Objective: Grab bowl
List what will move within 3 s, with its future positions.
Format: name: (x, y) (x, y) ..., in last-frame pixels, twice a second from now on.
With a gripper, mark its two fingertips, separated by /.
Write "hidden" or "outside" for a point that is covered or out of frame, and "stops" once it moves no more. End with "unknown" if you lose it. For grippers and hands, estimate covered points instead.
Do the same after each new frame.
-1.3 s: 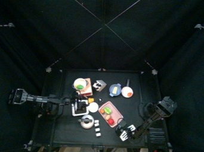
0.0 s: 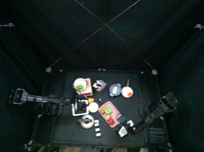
right gripper: (119, 132)/(127, 123) (119, 119)/(124, 112) (118, 106)/(122, 101) (118, 94)/(119, 90) (117, 93)/(118, 91) (115, 93)/(116, 91) (115, 93)/(115, 91)

